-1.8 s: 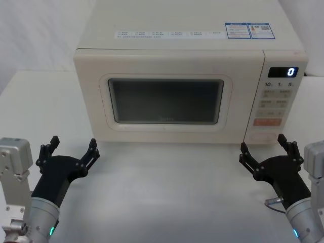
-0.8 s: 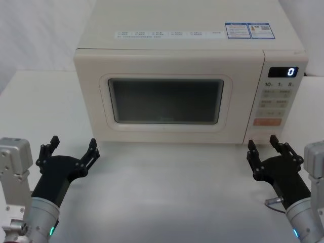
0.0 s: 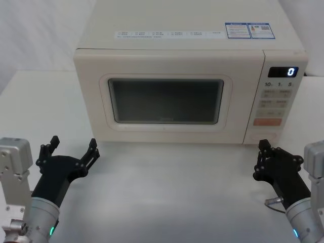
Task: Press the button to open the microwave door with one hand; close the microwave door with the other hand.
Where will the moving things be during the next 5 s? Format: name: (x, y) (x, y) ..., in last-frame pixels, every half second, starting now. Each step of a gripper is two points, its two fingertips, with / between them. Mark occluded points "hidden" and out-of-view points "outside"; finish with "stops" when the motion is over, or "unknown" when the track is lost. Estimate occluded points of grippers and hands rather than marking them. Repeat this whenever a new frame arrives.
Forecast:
right gripper: (262, 142)/(265, 141) (260, 141)/(264, 140) (259, 140)/(263, 139) (259, 139)/(263, 139) (259, 140)/(263, 139) (260, 140)/(264, 140) (261, 141)/(265, 140) (261, 138)/(264, 138) (260, 136)/(264, 136) (260, 135)/(263, 135) (260, 134)/(263, 133)

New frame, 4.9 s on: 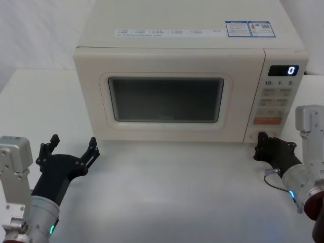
cream microwave door: (167, 99) (166, 98) (164, 99) (141, 125) (119, 151) (102, 160) (99, 160) stops
right gripper: (260, 134)/(264, 133) (258, 133)/(262, 133) (256, 133)/(260, 133) (256, 134)/(260, 133) (257, 134)/(261, 134) (258, 134)/(262, 134) (262, 133)/(266, 133) (279, 127)/(282, 126) (302, 118)/(305, 117) (319, 110)/(323, 109) (314, 110)/(323, 107)

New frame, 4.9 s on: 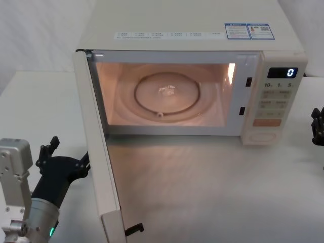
left gripper: (56, 138)/(93, 141) (56, 138)/(93, 141) (56, 138)/(93, 140) (56, 137)/(93, 140) (56, 136)/(93, 139) (57, 136)/(92, 138) (63, 137)/(87, 139) (69, 140)/(79, 140) (72, 141)/(76, 141) (69, 139)/(73, 139) (47, 131)/(51, 132)
right gripper: (316, 110)/(323, 107) (307, 110)/(323, 105) (302, 111)/(323, 105) stops

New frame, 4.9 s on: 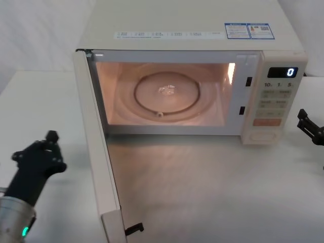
cream microwave door: (99, 160) (99, 160) (99, 160) (130, 143) (162, 125) (164, 119) (166, 113) (168, 108) (168, 104) (168, 101) (168, 99)
left gripper: (51, 132)/(55, 133) (31, 128)/(35, 130) (65, 112)/(68, 115) (109, 108)/(113, 110) (153, 104)/(157, 106) (174, 95)/(177, 97) (194, 86)/(198, 88) (212, 79)/(215, 81) (217, 73)/(220, 75) (216, 66)/(220, 68) (218, 65)/(221, 67)

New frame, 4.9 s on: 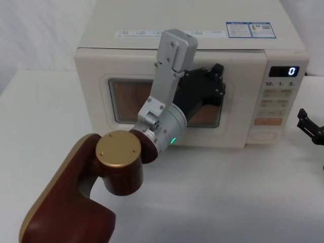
left gripper: (218, 65)/(222, 67) (215, 65)/(218, 67) (212, 64)/(215, 66) (221, 68)/(225, 70) (202, 97)/(206, 99) (156, 109)/(160, 111) (110, 120)/(114, 121) (71, 127)/(75, 127) (60, 131)/(64, 131) (57, 129)/(61, 130) (54, 127)/(67, 128)

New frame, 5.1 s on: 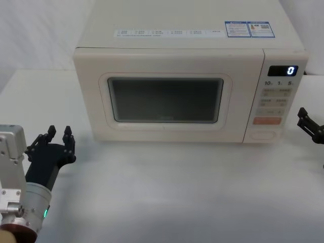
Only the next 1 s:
left gripper: (53, 127)/(68, 128) (45, 128)/(76, 129) (42, 129)/(79, 130)

